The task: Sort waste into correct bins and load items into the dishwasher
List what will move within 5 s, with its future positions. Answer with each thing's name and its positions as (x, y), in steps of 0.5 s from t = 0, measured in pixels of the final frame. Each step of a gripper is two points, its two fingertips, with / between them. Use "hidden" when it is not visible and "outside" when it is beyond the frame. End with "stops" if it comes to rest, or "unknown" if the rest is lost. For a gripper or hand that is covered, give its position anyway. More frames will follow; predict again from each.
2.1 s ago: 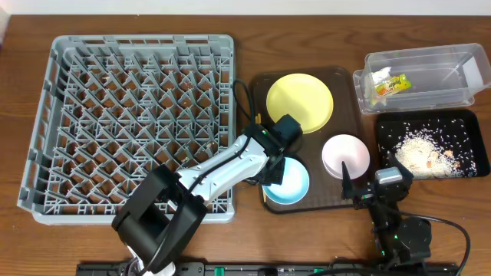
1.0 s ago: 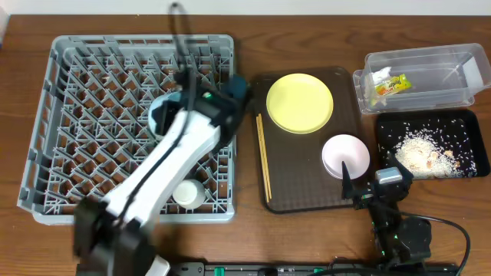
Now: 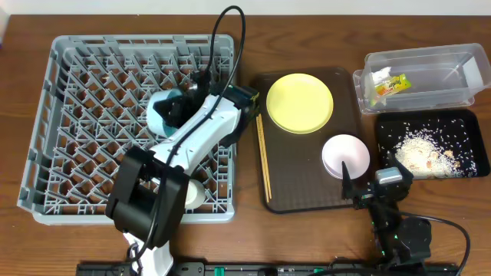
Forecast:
light blue bowl: (166, 113) (171, 115) (187, 125) (199, 136) stops
left gripper: (154, 105)/(159, 115) (159, 112)/(164, 121) (179, 119)/(185, 131) (223, 107)/(226, 128) (270, 107)/(269, 127) (287, 123)/(285, 139) (283, 124)/(282, 140) (280, 125)/(278, 141) (287, 131)/(284, 144) (311, 146)/(305, 153) (331, 158)/(322, 158)
right gripper: (343, 162)/(390, 154) (343, 162)/(390, 154) (343, 162)/(390, 154) (343, 162)/(390, 154) (343, 162)/(390, 154) (344, 161)/(391, 154) (347, 161)/(394, 154) (350, 160)/(397, 153) (357, 159)/(405, 154) (370, 157)/(418, 156) (381, 156)/(430, 158)

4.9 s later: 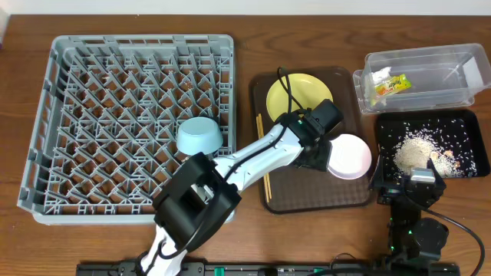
pale pink bowl: (348, 156) (347, 159) (341, 161) (318, 166) hidden (153, 119) (134, 113) (136, 113) (145, 115) (138, 115) (126, 116)
left gripper: (331, 159)/(321, 159) (331, 154)/(322, 155) (326, 152)/(317, 152) (309, 159)/(300, 158) (248, 138)/(242, 143) (160, 118)/(162, 126) (123, 108)/(127, 117) (125, 109)/(129, 118) (132, 113)/(137, 121) (126, 112)/(130, 121) (116, 111)/(120, 120)

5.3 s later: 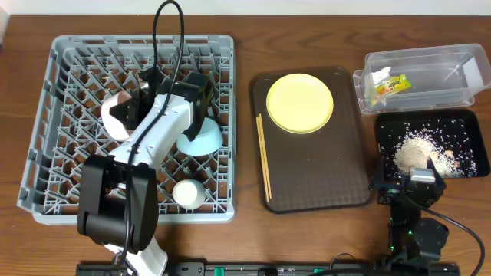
pale pink bowl: (120, 116) (132, 121) (135, 122) (135, 123) (139, 126) (146, 128) (153, 131) (154, 132) (152, 133) stops
left gripper: (110, 110)/(114, 119) (127, 112)/(135, 124) (158, 105)/(162, 123) (146, 105)/(147, 124) (143, 107)/(142, 125) (153, 108)/(151, 125) (163, 110)/(160, 126) (165, 111)/(161, 127) (162, 112)/(158, 128) (172, 112)/(169, 127) (238, 103)/(232, 116)

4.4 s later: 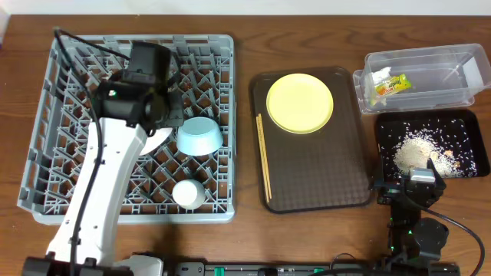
yellow plate: (299, 103) (299, 103) (300, 103) (301, 103) (302, 108) (305, 122) (297, 125) stops
left gripper: (159, 113)/(156, 129) (225, 105)/(220, 118) (269, 102)/(260, 111) (276, 109)/(265, 113) (281, 115)/(270, 117) (282, 120)/(272, 120) (257, 118)/(245, 120) (239, 113)/(229, 117) (273, 123)/(261, 122) (279, 125)/(268, 122) (281, 127)/(269, 124)

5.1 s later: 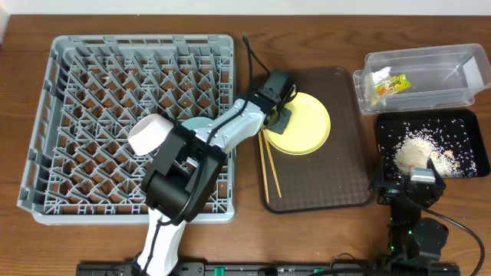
yellow plate: (297, 123) (295, 123) (295, 123) (287, 112) (277, 100) (187, 106) (132, 107) (102, 105) (96, 108) (96, 115) (100, 121)
left gripper: (281, 127)/(269, 124) (275, 115)/(263, 113) (273, 120)/(265, 117) (264, 112)/(256, 110) (254, 103)/(247, 101) (172, 99)/(168, 104) (118, 94)/(118, 101) (85, 89)/(88, 97) (78, 93)/(82, 101) (75, 89)/(80, 104) (113, 96)/(117, 114)

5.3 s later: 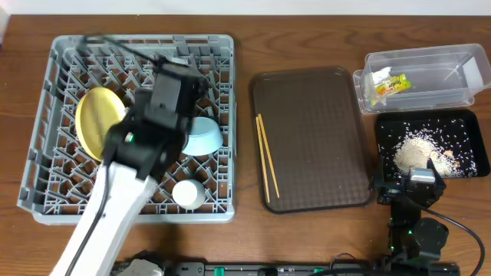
wooden chopstick: (269, 156) (269, 156) (269, 156) (275, 155) (275, 148) (233, 137) (224, 140) (225, 147) stops
wooden chopstick: (262, 159) (262, 159) (262, 159) (262, 159) (262, 159) (262, 159) (262, 159) (262, 159) (262, 159) (266, 162) (250, 138)
left gripper: (142, 102)/(146, 121) (257, 145)/(245, 145) (277, 156)/(266, 156) (278, 157)/(272, 157) (277, 147)/(273, 147) (236, 134)/(231, 134) (243, 136)/(236, 136) (264, 142)/(255, 142) (268, 153)/(258, 153) (270, 154)/(263, 154) (253, 132)/(247, 132)

